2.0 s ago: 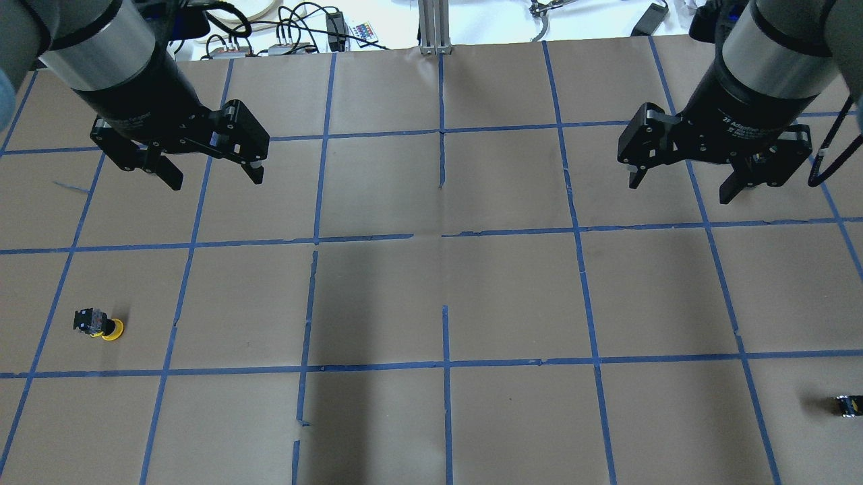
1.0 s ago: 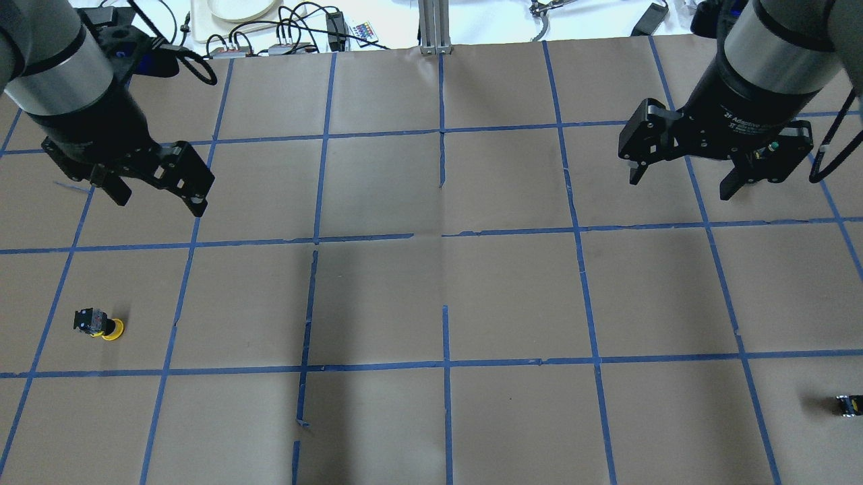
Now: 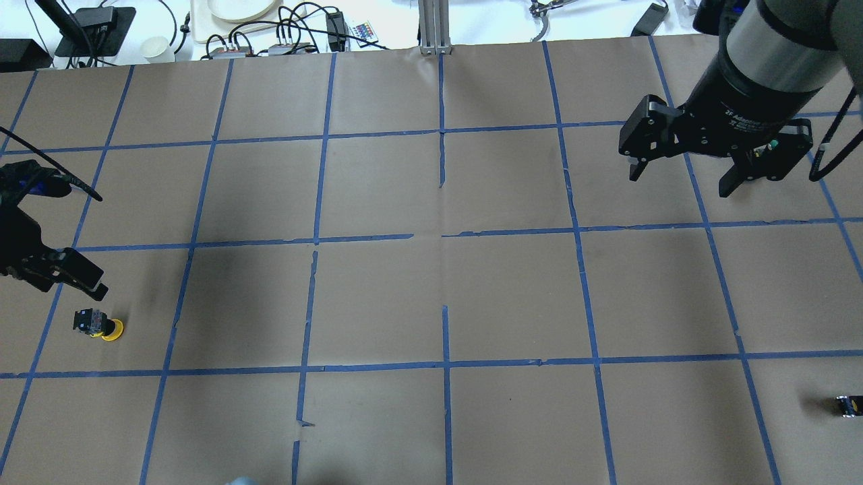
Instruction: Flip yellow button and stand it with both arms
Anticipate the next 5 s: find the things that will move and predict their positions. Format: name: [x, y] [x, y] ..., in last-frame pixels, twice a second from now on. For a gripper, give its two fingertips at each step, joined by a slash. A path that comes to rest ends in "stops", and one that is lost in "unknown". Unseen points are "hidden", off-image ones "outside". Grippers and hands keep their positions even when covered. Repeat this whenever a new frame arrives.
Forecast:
yellow push button: [98, 325] [98, 325] [98, 325] [98, 325] [98, 325] [98, 325] [97, 322] [105, 304] [141, 281] [267, 208] [355, 136]
robot's left gripper: [52, 284]/[102, 291] [50, 304]/[99, 308] [59, 309]/[105, 311] [73, 320]/[118, 322] [79, 322]/[116, 324] [70, 323]/[104, 325] [79, 324]/[97, 324] [85, 305]/[102, 307] [140, 270]/[154, 271] [248, 210]/[262, 207] [379, 148]/[394, 135]
robot's right gripper: [637, 175]/[720, 189] [637, 177]/[719, 192] [637, 176]/[719, 191] [638, 176]/[721, 191] [639, 179]/[722, 193] [638, 178]/[720, 193] [635, 177]/[716, 192] [635, 180]/[716, 195] [626, 180]/[703, 199] [615, 151]/[672, 204] [601, 120]/[635, 193]

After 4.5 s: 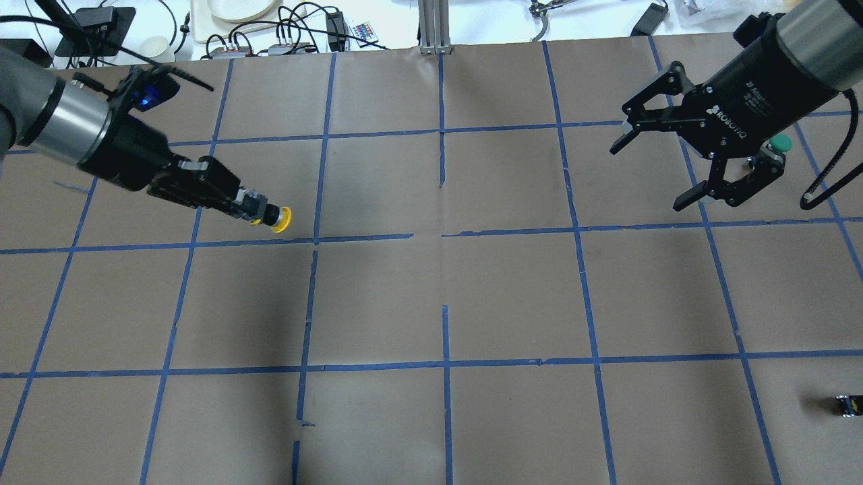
yellow push button: [263, 212] [351, 140] [439, 68] [493, 30] [511, 28] [528, 26] stops
robot's left gripper: [241, 213]/[255, 211] [373, 151]/[388, 138] [451, 70]/[458, 42] [481, 45]/[483, 11] [511, 53]/[514, 19] stops
robot's right gripper: [616, 153]/[674, 204] [601, 121]/[636, 194] [601, 87]/[619, 167] [606, 38]/[609, 120] [604, 25]/[605, 113] [600, 29]/[601, 123] [576, 29]/[579, 126] outside/[575, 89] outside/[563, 72] outside/[553, 82] [547, 1]/[542, 60]

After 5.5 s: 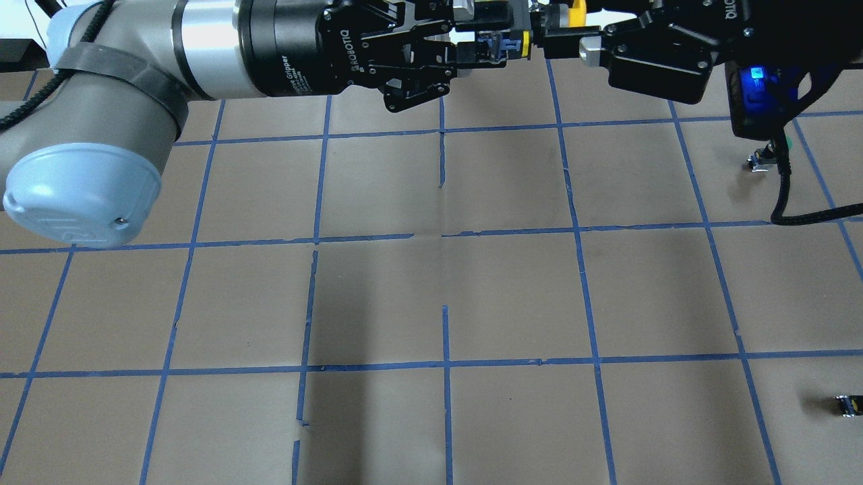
yellow push button: [531, 27] [531, 27] [559, 54] [646, 138] [733, 222] [792, 242] [826, 242] [831, 240] [824, 245] [816, 251] [812, 257]
robot's left gripper: [513, 52]/[517, 18] [501, 70]/outside [483, 71]/outside [475, 51]/outside [448, 69]/outside [403, 100]/[446, 43] [336, 116]/[392, 89] [244, 129]/[311, 127] [220, 160]/[287, 166] [217, 146]/[284, 151] [214, 133]/[281, 139]
robot's right gripper: [544, 8]/[540, 45] [545, 7]/[541, 44] [559, 46]/[559, 85] [618, 158]/[634, 194] [717, 222]/[752, 240] [774, 229]/[808, 234] [823, 232]/[853, 232] [830, 229]/[856, 227] [824, 235]/[848, 234] [811, 244]/[834, 244] [806, 250]/[829, 250]

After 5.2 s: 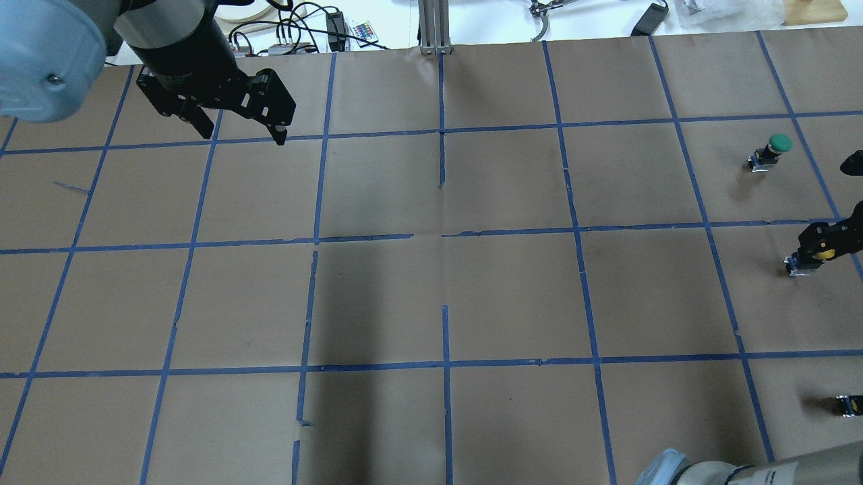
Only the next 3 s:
robot's right gripper: [805, 251]/[829, 251] [803, 252]/[833, 252] [801, 252]/[839, 253] [823, 251]/outside [821, 229]/outside [694, 211]/[770, 218] [622, 210]/[705, 216]

